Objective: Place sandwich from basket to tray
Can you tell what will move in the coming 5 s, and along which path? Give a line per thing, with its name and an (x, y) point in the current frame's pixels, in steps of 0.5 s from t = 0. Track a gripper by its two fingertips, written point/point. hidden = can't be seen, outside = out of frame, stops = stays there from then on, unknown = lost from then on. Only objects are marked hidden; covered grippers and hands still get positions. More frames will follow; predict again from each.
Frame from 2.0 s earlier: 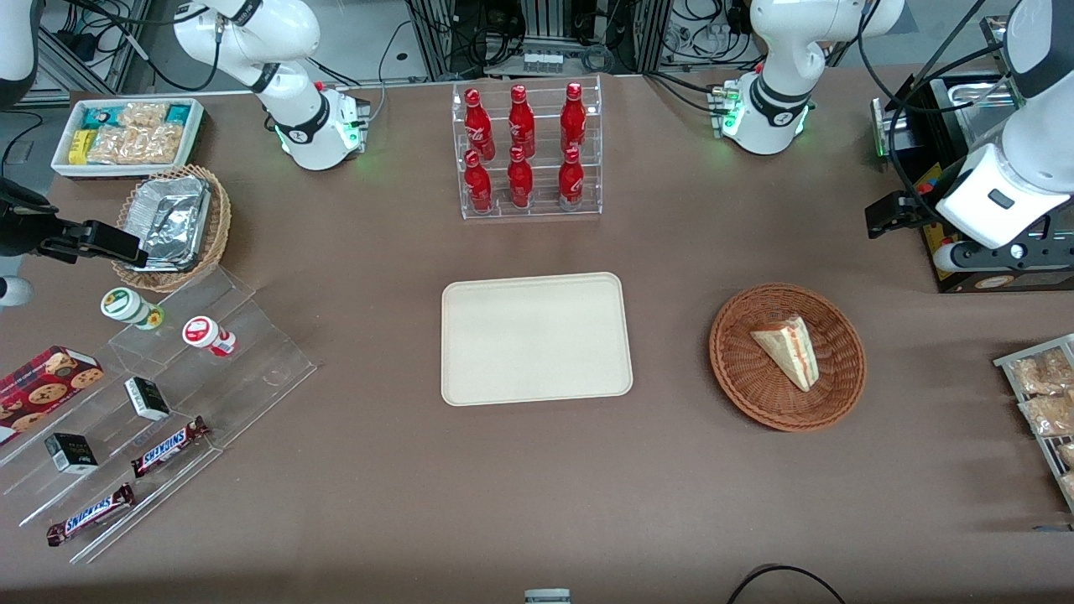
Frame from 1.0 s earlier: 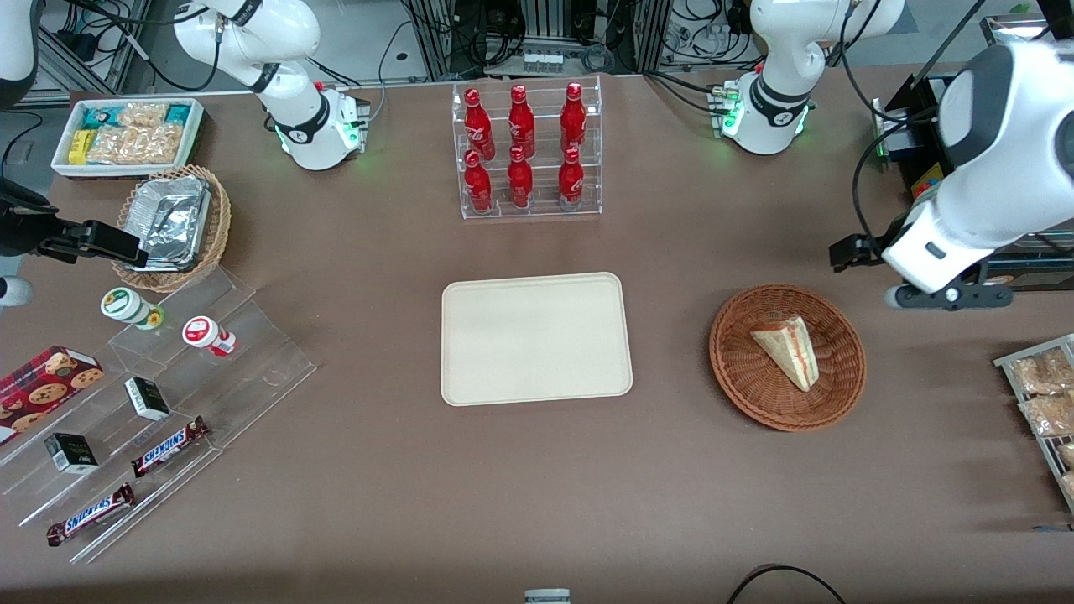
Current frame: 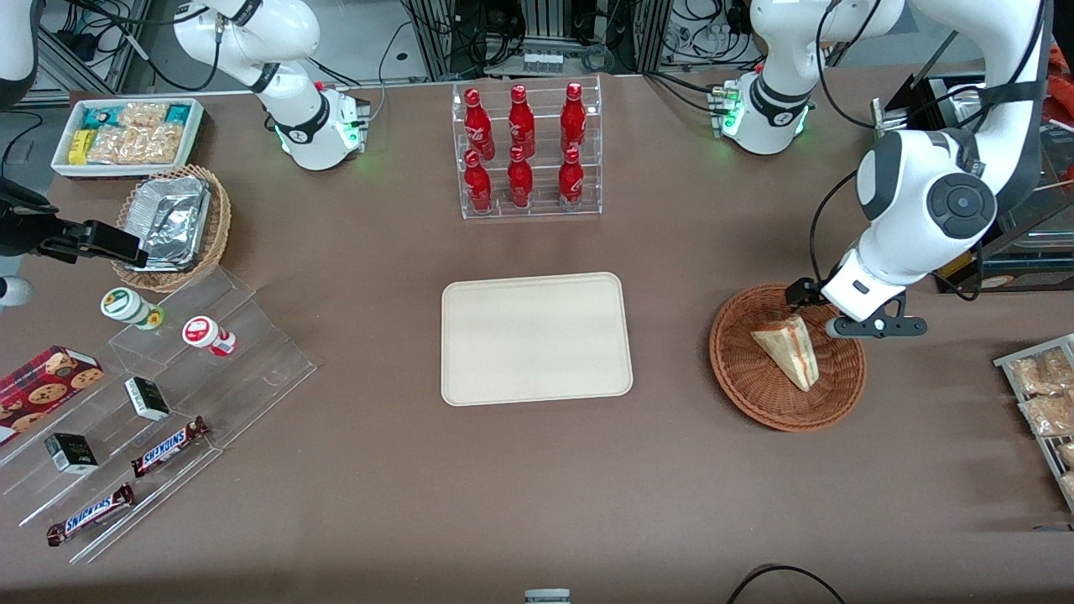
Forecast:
triangular sandwich: (789, 351) (789, 351) (789, 351) (789, 351) (789, 351) (789, 351) (774, 347) (729, 342) (663, 338) (583, 334) (551, 332)
gripper: (795, 308)/(846, 308) (790, 319)/(837, 309) (783, 341)/(822, 319) (777, 347)/(811, 320) (773, 346)/(805, 320) (779, 341)/(792, 330) (767, 329)/(774, 325) (730, 318)/(737, 315) (658, 311)/(665, 310) (583, 308)/(591, 307) (548, 311)/(554, 310)

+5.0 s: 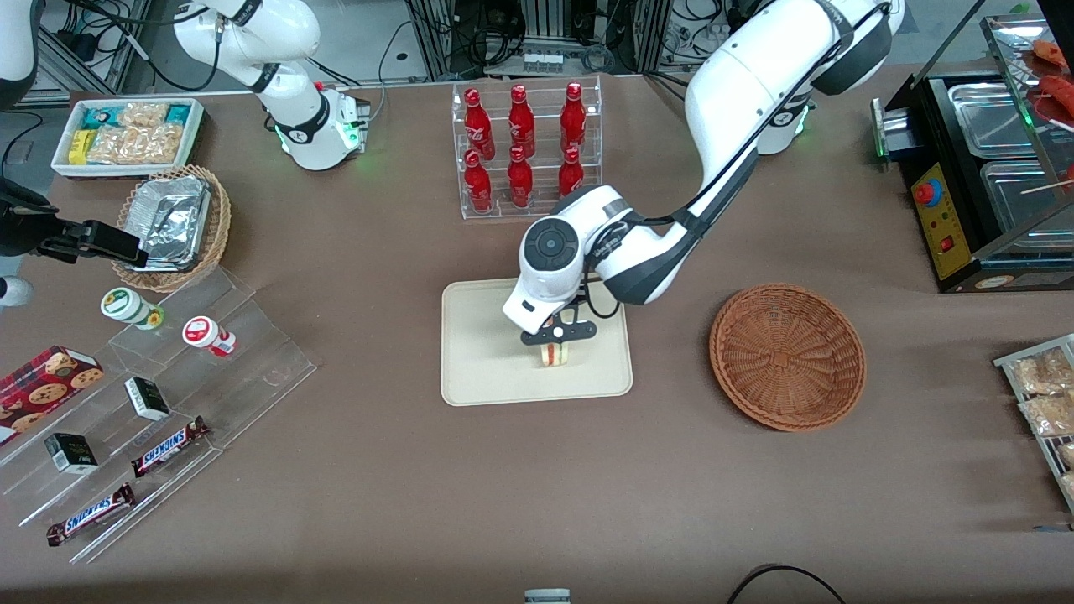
gripper: (549, 310)/(556, 309) (534, 312)/(540, 311) (533, 318)/(540, 317) (523, 321)/(547, 316) (511, 324)/(557, 313) (529, 310)/(580, 302) (608, 319)/(664, 317) (715, 317)/(774, 320) (762, 306)/(823, 311) (811, 285)/(875, 290) (871, 239)/(940, 244)

